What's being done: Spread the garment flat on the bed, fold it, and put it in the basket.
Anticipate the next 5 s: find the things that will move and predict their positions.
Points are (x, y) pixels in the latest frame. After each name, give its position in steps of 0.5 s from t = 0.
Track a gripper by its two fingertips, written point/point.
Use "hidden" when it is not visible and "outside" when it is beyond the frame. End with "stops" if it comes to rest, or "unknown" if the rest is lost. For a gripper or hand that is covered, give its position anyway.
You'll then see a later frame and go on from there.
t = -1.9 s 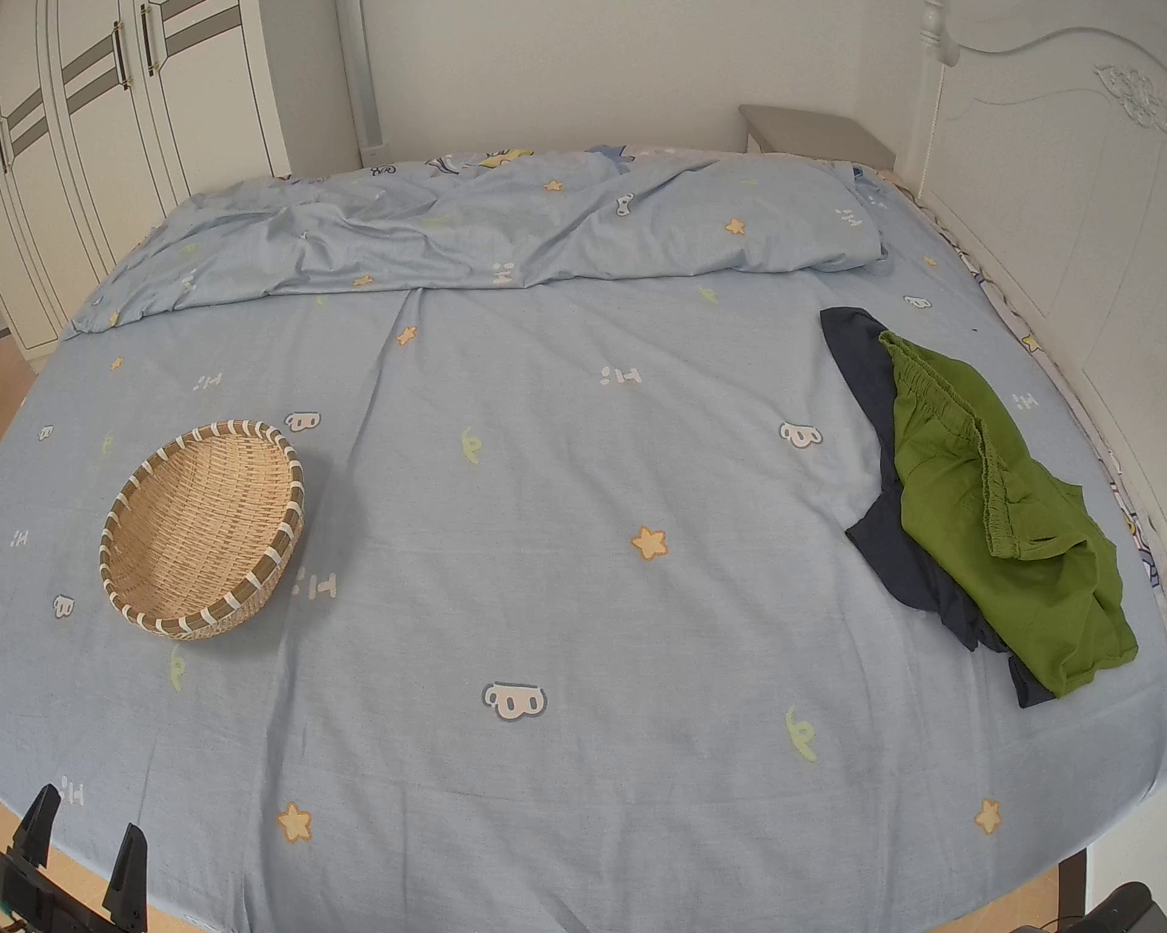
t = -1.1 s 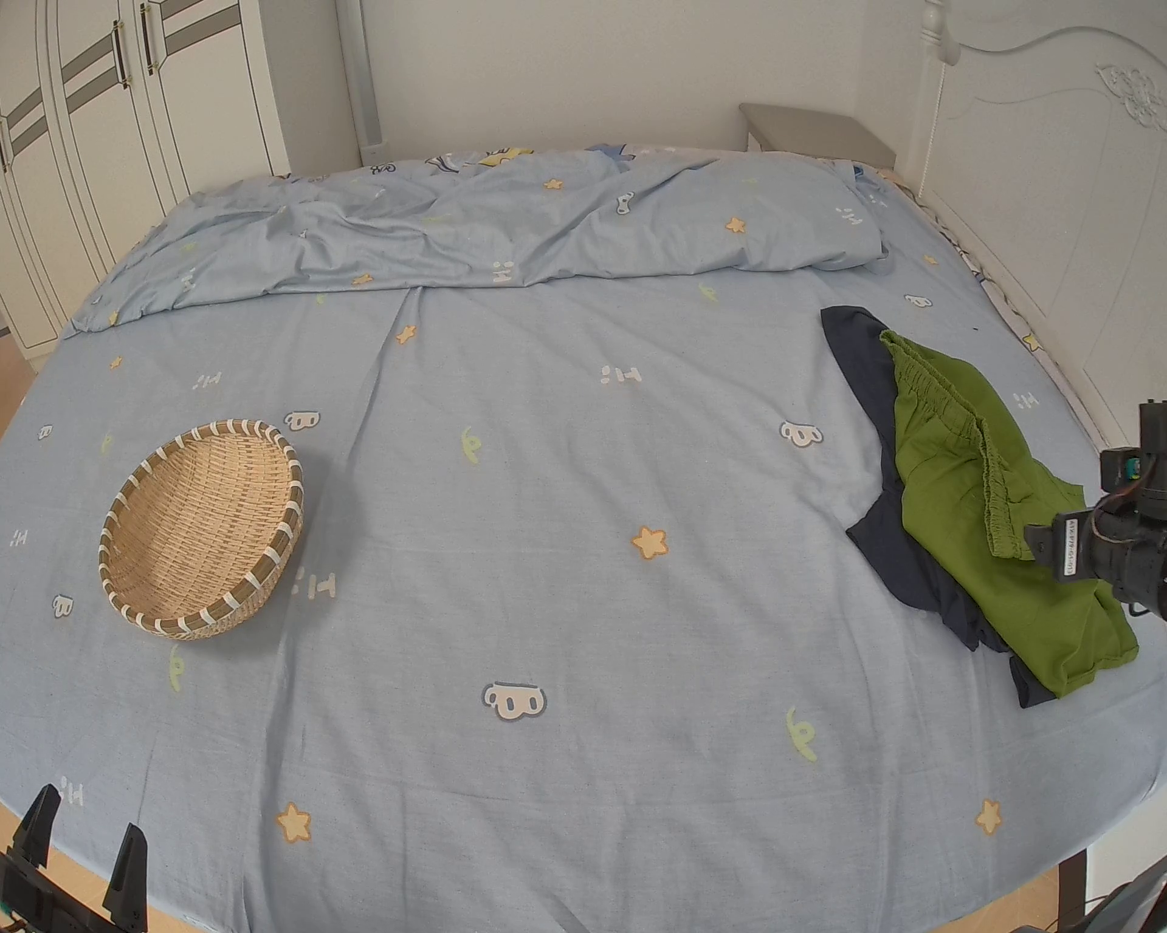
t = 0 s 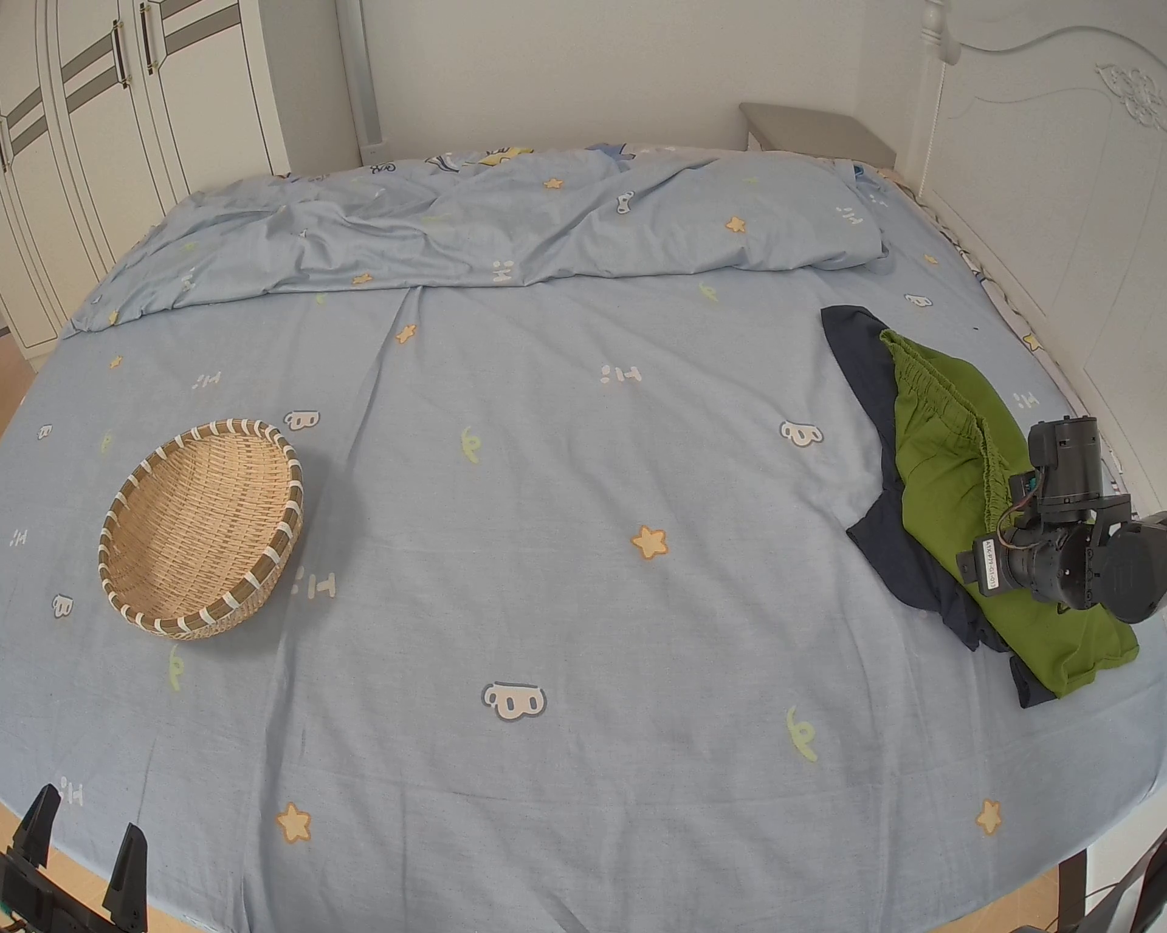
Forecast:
green drawstring shorts: (1003, 512) (1003, 512) (1003, 512) (1005, 512) (1001, 508) (978, 524) (921, 547) (757, 565) (664, 632) stops
robot's right gripper: (957, 557)/(1035, 531) (970, 551)/(1044, 528) (981, 535)/(1054, 517) (1013, 525)/(1020, 523) (1006, 491)/(1013, 489) (925, 491)/(934, 489) (733, 484)/(746, 485) (498, 418)/(513, 419) (377, 567)/(506, 551) (515, 537)/(643, 533) (805, 526)/(898, 545)

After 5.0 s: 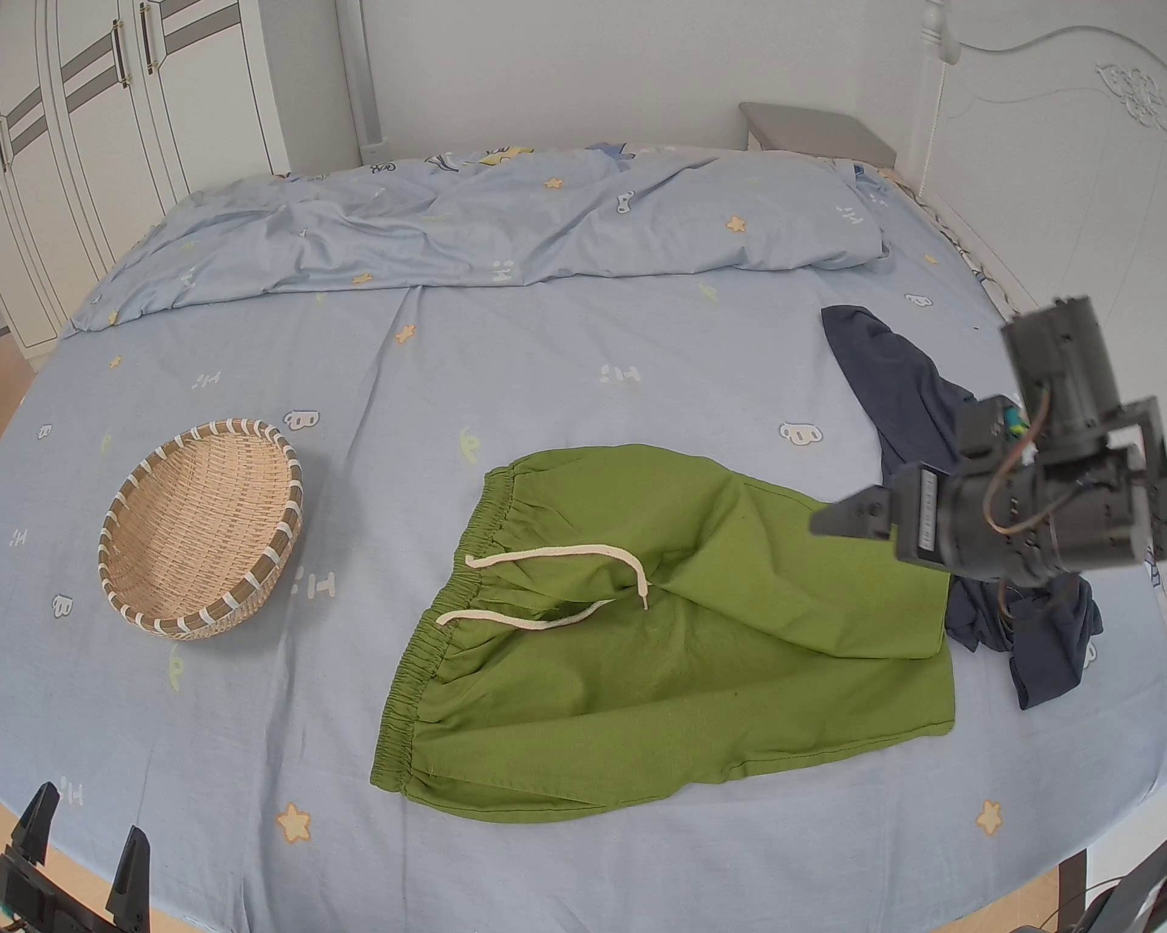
green drawstring shorts: (660, 632) (660, 632) (660, 632) (660, 632) (660, 632) (654, 634) (639, 639) (624, 643) (615, 648) (607, 652) (601, 654)
robot's left gripper: (49, 779)/(132, 825) outside/(40, 765) (171, 669)/(195, 657) (332, 764)/(387, 744) (350, 781)/(402, 748) (380, 770)/(432, 729) (404, 751)/(409, 747) (336, 737)/(339, 732) (311, 743)/(314, 738) stops
robot's right gripper: (805, 526)/(898, 545) (934, 550)/(1001, 567) (929, 547)/(991, 564) (922, 567)/(980, 582) (920, 575)/(978, 589) (921, 572)/(980, 587) (920, 580)/(979, 595) (910, 667)/(948, 680) (884, 768)/(923, 766) (863, 766)/(897, 768) (852, 760)/(882, 767)

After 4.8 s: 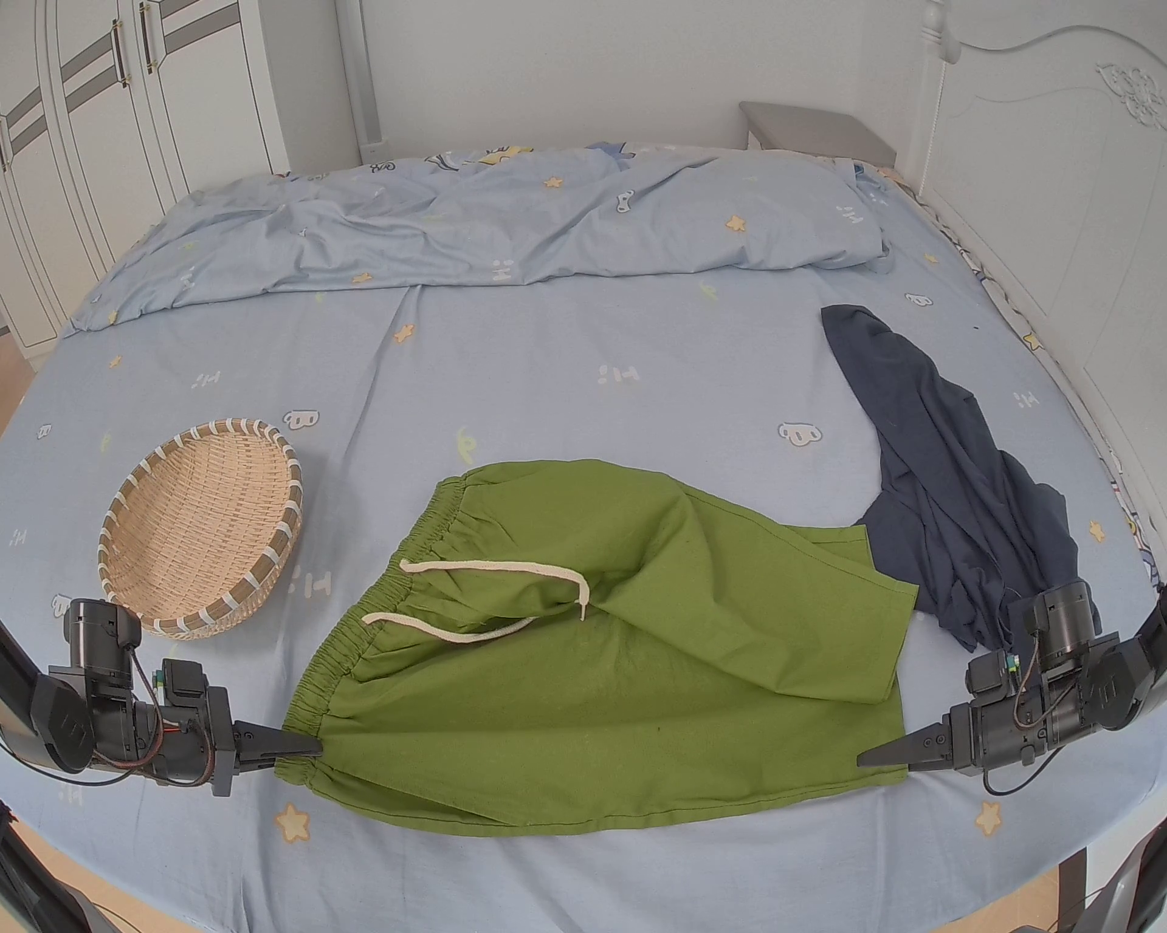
green drawstring shorts: (602, 654) (600, 654) (598, 675) (594, 710) (591, 739) stops
robot's left gripper: (310, 743)/(312, 738) (310, 741)/(312, 737) (307, 746)/(310, 741) (292, 781)/(294, 776) (284, 849)/(288, 847) (283, 859)/(287, 858) (266, 863)/(309, 854) (241, 817)/(284, 807) (250, 643)/(290, 614) (343, 523)/(389, 479) (395, 537)/(446, 499)
robot's right gripper: (854, 762)/(885, 768) (859, 760)/(877, 765) (876, 766)/(878, 767) (878, 811)/(881, 811) (881, 864)/(884, 864) (882, 865)/(885, 865) (866, 869)/(898, 864) (883, 794)/(920, 792) (909, 694)/(947, 693) (901, 614)/(944, 612) (880, 626)/(928, 617)

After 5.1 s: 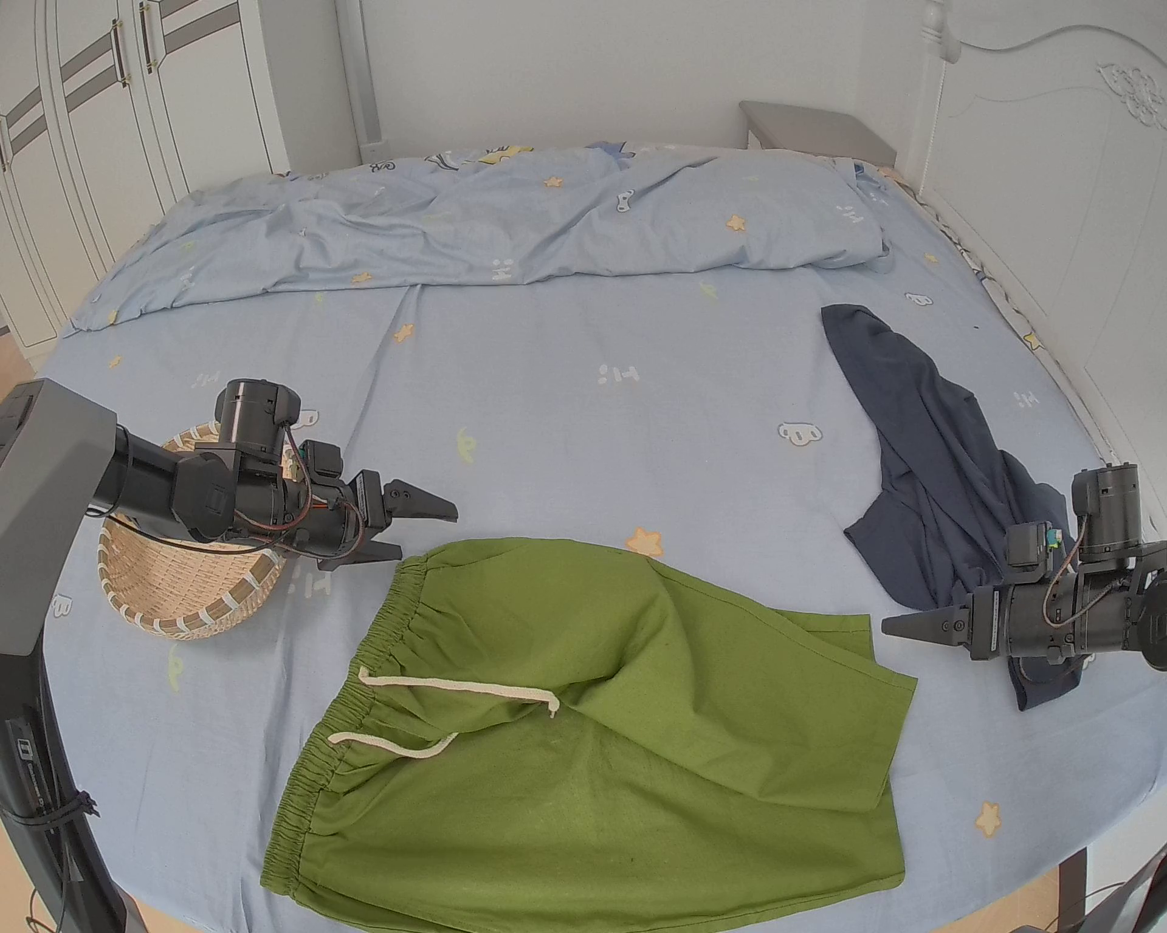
green drawstring shorts: (589, 747) (589, 746) (588, 744) (585, 739) (583, 738) (583, 737) (583, 735) (588, 701) (593, 659) (590, 647) (588, 646)
robot's left gripper: (397, 545)/(448, 508) (405, 566)/(457, 531) (426, 554)/(433, 549) (413, 541)/(420, 536) (412, 538)/(419, 533) (412, 537)/(419, 532) (411, 536)/(417, 532) (382, 520)/(389, 515) (348, 485)/(355, 481) (317, 448)/(324, 443) (320, 449)/(327, 445)
robot's right gripper: (880, 627)/(928, 618) (878, 629)/(926, 620) (879, 628)/(927, 620) (876, 661)/(926, 657) (855, 688)/(905, 682) (862, 694)/(895, 690) (881, 681)/(885, 681) (893, 541)/(897, 541) (870, 386)/(873, 387) (827, 373)/(831, 374) (813, 364)/(817, 365)

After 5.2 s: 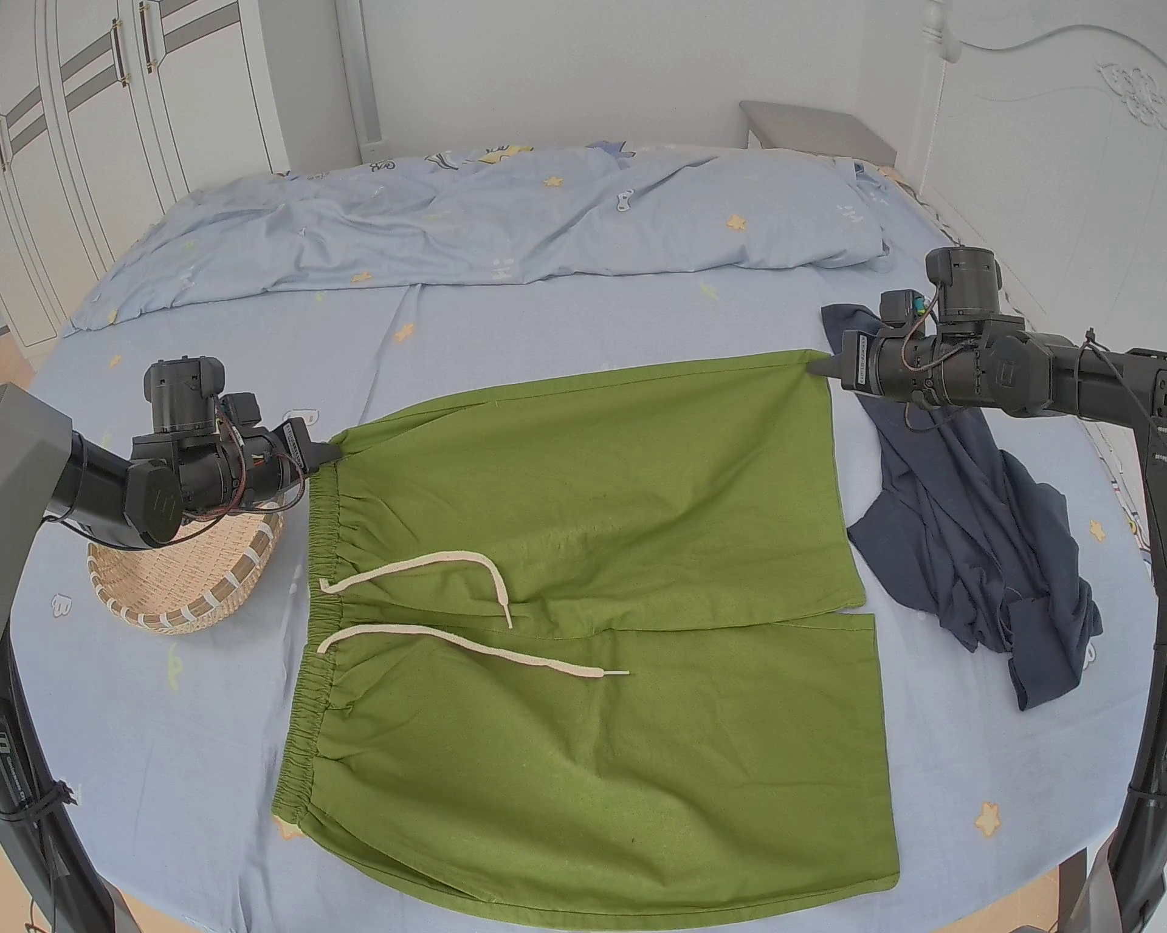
robot's left gripper: (323, 452)/(330, 448) (303, 448)/(359, 417) (304, 450)/(361, 410) (294, 650)/(348, 611) (297, 817)/(336, 787) (290, 821)/(334, 799) (288, 824)/(332, 798) (296, 805)/(335, 782) (308, 801)/(313, 798) stops
robot's right gripper: (811, 370)/(815, 370) (780, 372)/(837, 383) (802, 394)/(862, 411) (861, 517)/(919, 532) (916, 574)/(968, 579) (922, 575)/(973, 578) (921, 577)/(972, 580) (921, 577)/(972, 580) (920, 621)/(972, 620) (881, 808)/(929, 789) (857, 888)/(902, 858)

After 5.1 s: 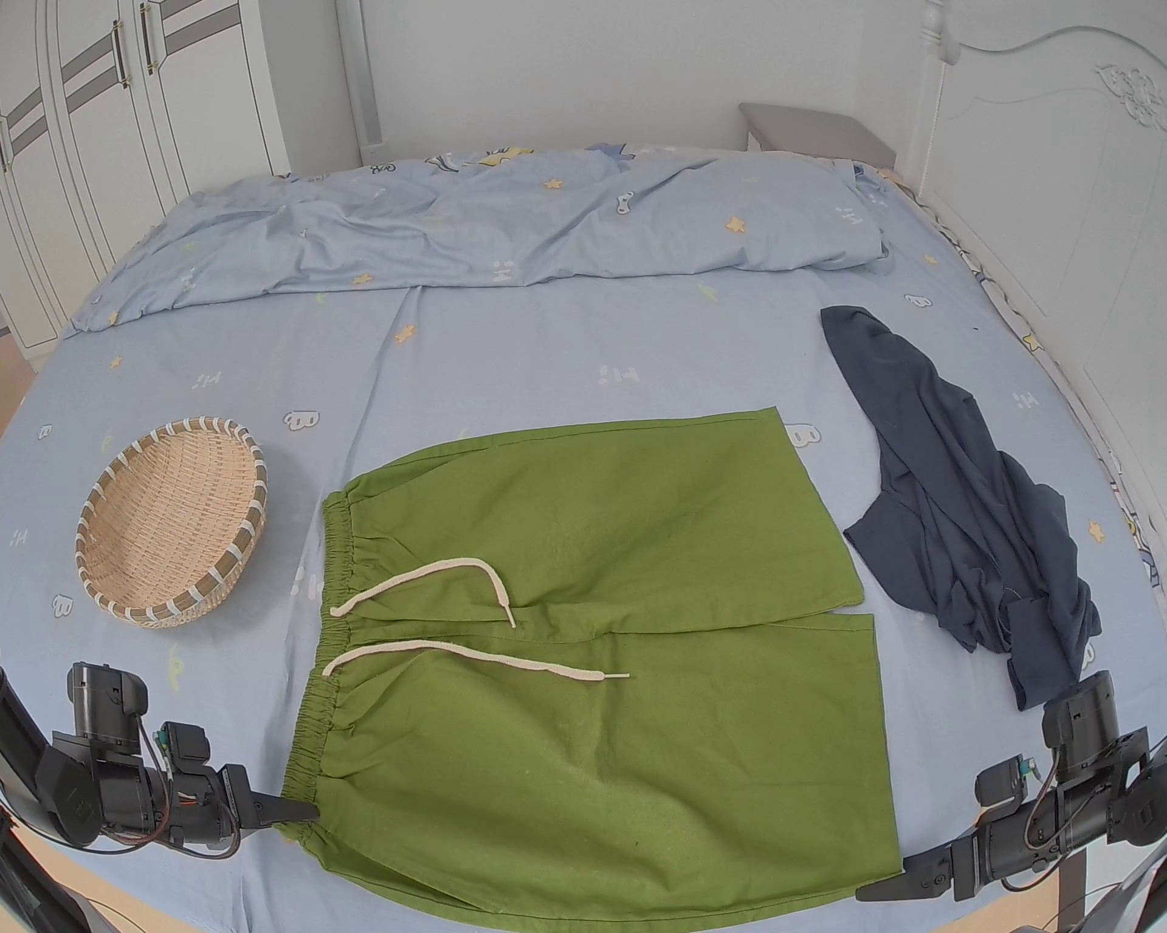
green drawstring shorts: (591, 667) (591, 667) (591, 667) (591, 665) (589, 644) (587, 593) (587, 554) (587, 540) (587, 526) stops
robot's left gripper: (306, 809)/(310, 806) (306, 811)/(311, 809) (304, 811)/(309, 809) (303, 812)/(308, 810) (299, 775)/(304, 770) (272, 616)/(276, 609) (286, 511)/(290, 503) (320, 463)/(324, 455) (326, 482)/(330, 474) (315, 501)/(319, 493) (311, 491)/(315, 483)
robot's right gripper: (853, 895)/(898, 865) (842, 904)/(887, 875) (830, 900)/(871, 875) (861, 883)/(864, 881) (869, 811)/(873, 809) (868, 594)/(872, 594) (850, 431)/(855, 433) (830, 387)/(835, 390) (814, 382)/(818, 385) (805, 372)/(809, 375) (800, 413)/(805, 415)

